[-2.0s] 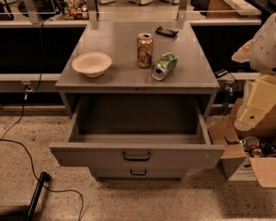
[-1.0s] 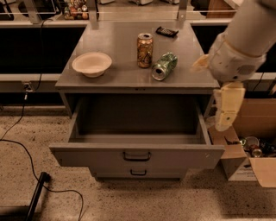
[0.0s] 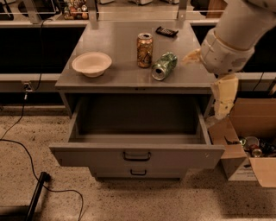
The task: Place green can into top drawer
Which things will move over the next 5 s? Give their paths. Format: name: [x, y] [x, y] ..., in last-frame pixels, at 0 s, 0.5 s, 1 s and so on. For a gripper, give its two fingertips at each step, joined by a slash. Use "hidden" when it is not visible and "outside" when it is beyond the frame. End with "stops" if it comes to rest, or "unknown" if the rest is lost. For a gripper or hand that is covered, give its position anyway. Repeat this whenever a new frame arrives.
robot gripper with yellow fingers: [182, 62]/[219, 118] [174, 54]/[220, 106] [169, 53]/[219, 101] [161, 52]/[219, 89] [157, 52]/[218, 81] [155, 52]/[215, 78] [154, 51]/[210, 73] [152, 52]/[204, 71] [151, 52]/[201, 71] [149, 54]/[198, 73] [149, 57]/[195, 75]

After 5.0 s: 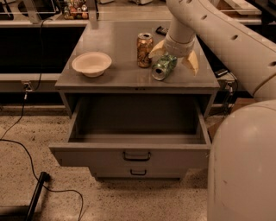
green soda can: [165, 66] [165, 66] [168, 67] [171, 67] [171, 66] [180, 60] [183, 58] [181, 63] [179, 68] [177, 76] [171, 89]
robot gripper with yellow fingers: [149, 57]/[195, 75] [150, 61]/[192, 79] [155, 66]/[185, 78] [159, 68]/[180, 76] [159, 66]/[179, 76] [166, 56]/[185, 73] [169, 52]/[186, 74] [168, 56]/[184, 79] [168, 60]/[180, 85] [167, 66]/[174, 91] [163, 78]/[165, 99]

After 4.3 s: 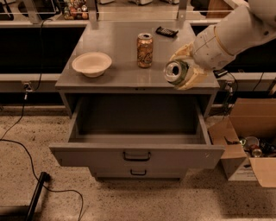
green soda can: [179, 72] [173, 85] [167, 98] [163, 107] [162, 107] [162, 108] [163, 111] [164, 117] [165, 122] [164, 124] [163, 125]
robot gripper with yellow fingers: [169, 62]/[177, 88] [164, 74]/[168, 96] [160, 86]/[159, 104] [157, 95]/[152, 110] [157, 95]/[151, 110] [157, 98]/[152, 110] [159, 102]/[154, 114] [160, 108]/[156, 120] [161, 113]/[157, 124] [161, 114]/[156, 126] [160, 115]/[155, 127]

